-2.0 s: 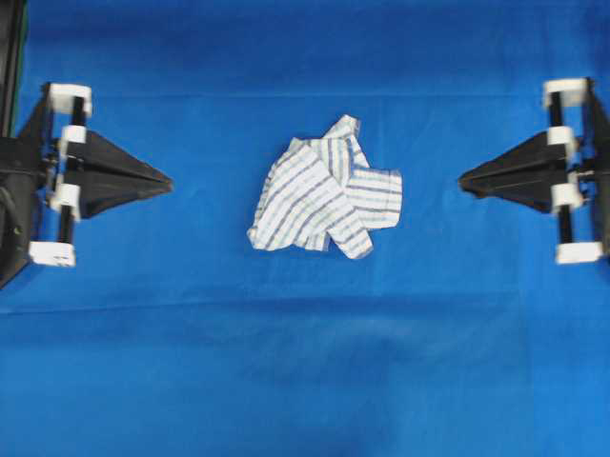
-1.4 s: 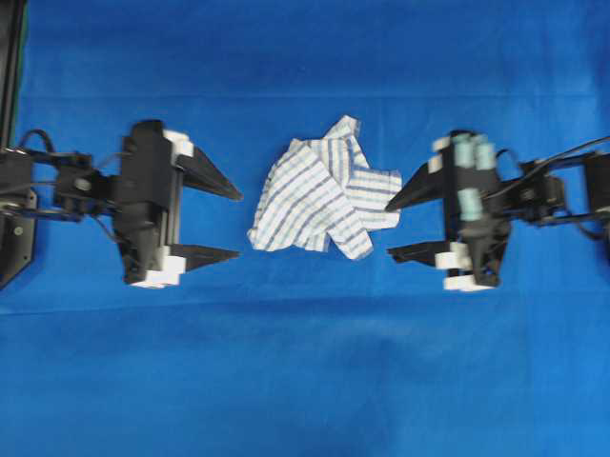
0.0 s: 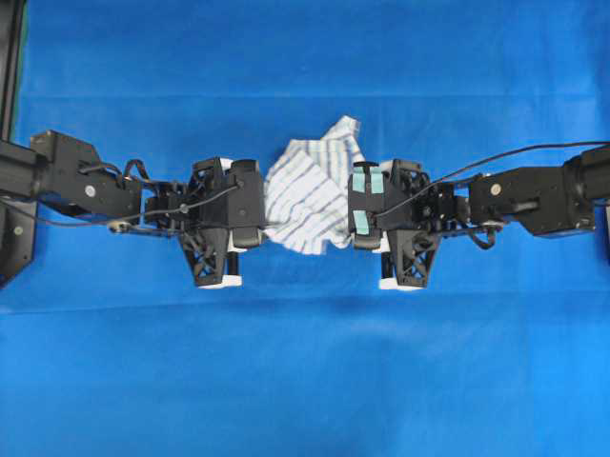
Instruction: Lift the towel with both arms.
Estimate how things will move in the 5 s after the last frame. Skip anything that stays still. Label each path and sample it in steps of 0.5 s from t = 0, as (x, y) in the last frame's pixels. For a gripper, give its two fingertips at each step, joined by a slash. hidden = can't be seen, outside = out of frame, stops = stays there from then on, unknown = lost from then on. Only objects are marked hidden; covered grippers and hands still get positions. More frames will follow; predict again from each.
striped white towel: (319, 193) (309, 200) (294, 183) (294, 161) (327, 206) (334, 216) (334, 217) (334, 217) (331, 217) (328, 215) (320, 211)
robot's left gripper: (271, 235)/(270, 243) (270, 209)/(270, 218) (241, 153)/(240, 165) (231, 115)/(230, 130) (241, 70)/(233, 179) (263, 122)/(256, 211) (285, 178)/(280, 247) (292, 203)/(288, 262) (293, 211)/(289, 263) (288, 232)/(287, 240) (287, 196)/(287, 206)
robot's right gripper: (352, 246)/(352, 229) (362, 221)/(362, 200) (409, 158)/(409, 130) (432, 128)/(432, 97) (424, 163)/(425, 67) (415, 193)/(416, 107) (389, 246)/(387, 178) (374, 272)/(370, 213) (371, 277)/(368, 222) (371, 252)/(370, 233) (370, 221)/(369, 197)

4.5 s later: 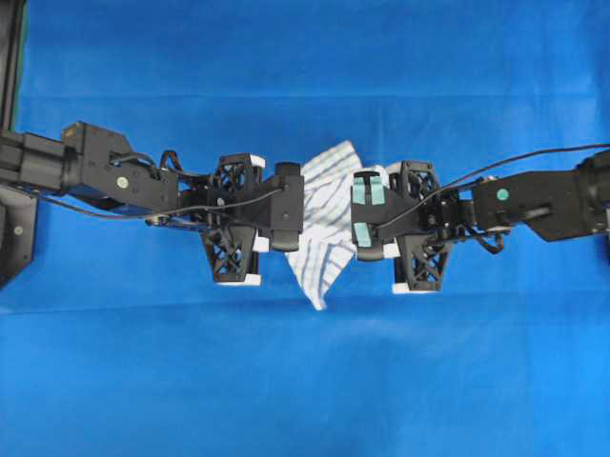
striped white towel: (328, 215) (320, 211) (303, 181) (316, 151) (317, 151) (310, 183) (309, 229) stops
robot's left gripper: (288, 232)/(287, 240) (287, 195)/(287, 205) (275, 161)/(274, 174) (253, 128)/(252, 143) (256, 127)/(253, 155) (255, 100)/(245, 196) (263, 176)/(253, 252) (271, 241)/(260, 304) (284, 260)/(275, 316) (283, 271)/(278, 303) (277, 274)/(276, 280)
robot's right gripper: (371, 252)/(370, 232) (370, 220)/(369, 196) (389, 169)/(389, 139) (446, 129)/(447, 93) (430, 136)/(431, 100) (406, 166)/(410, 68) (386, 222)/(388, 144) (364, 295)/(360, 228) (348, 319)/(343, 259) (344, 320)/(341, 266) (342, 300)/(341, 283)

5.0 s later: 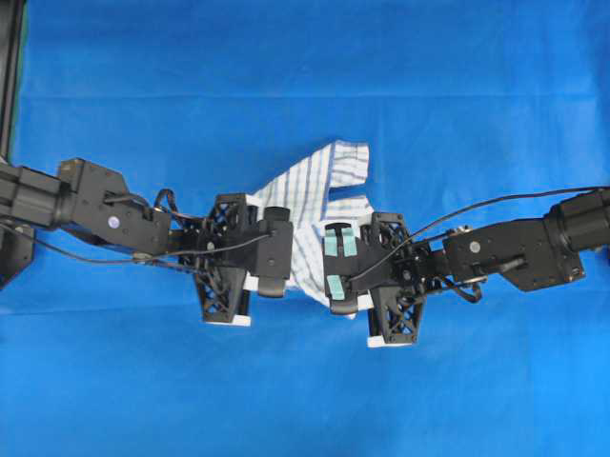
striped white towel: (309, 228) (298, 233) (288, 222) (291, 184) (291, 179) (291, 200) (285, 228) stops
robot's left gripper: (277, 274)/(276, 281) (272, 247)/(271, 254) (262, 187)/(261, 197) (255, 141)/(254, 153) (253, 136)/(252, 148) (260, 70)/(248, 183) (254, 128)/(240, 224) (259, 209)/(243, 283) (267, 243)/(251, 306) (274, 251)/(259, 308) (262, 273)/(260, 278)
robot's right gripper: (342, 301)/(341, 283) (344, 262)/(343, 242) (380, 200)/(380, 174) (406, 150)/(407, 118) (407, 148)/(408, 117) (406, 164)/(415, 56) (399, 201)/(406, 107) (368, 259)/(370, 186) (347, 293)/(346, 231) (343, 302)/(341, 245) (340, 279)/(339, 259)

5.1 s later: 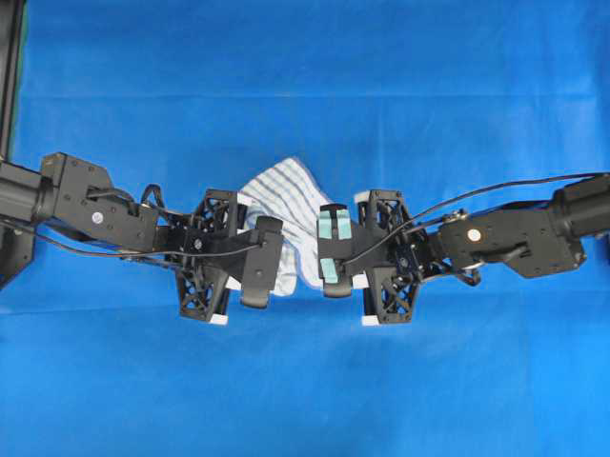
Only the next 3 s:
striped white towel: (286, 228) (288, 233) (296, 168) (297, 145) (297, 137) (300, 224) (303, 235)
robot's left gripper: (260, 273)/(259, 278) (265, 250)/(263, 256) (250, 160)/(249, 169) (239, 111)/(238, 121) (245, 81)/(241, 127) (245, 50)/(236, 164) (254, 133)/(247, 219)
robot's right gripper: (339, 278)/(338, 258) (355, 239)/(356, 216) (390, 165)/(394, 134) (420, 123)/(425, 88) (416, 155)/(430, 47) (415, 151)/(432, 44) (389, 209)/(399, 123)

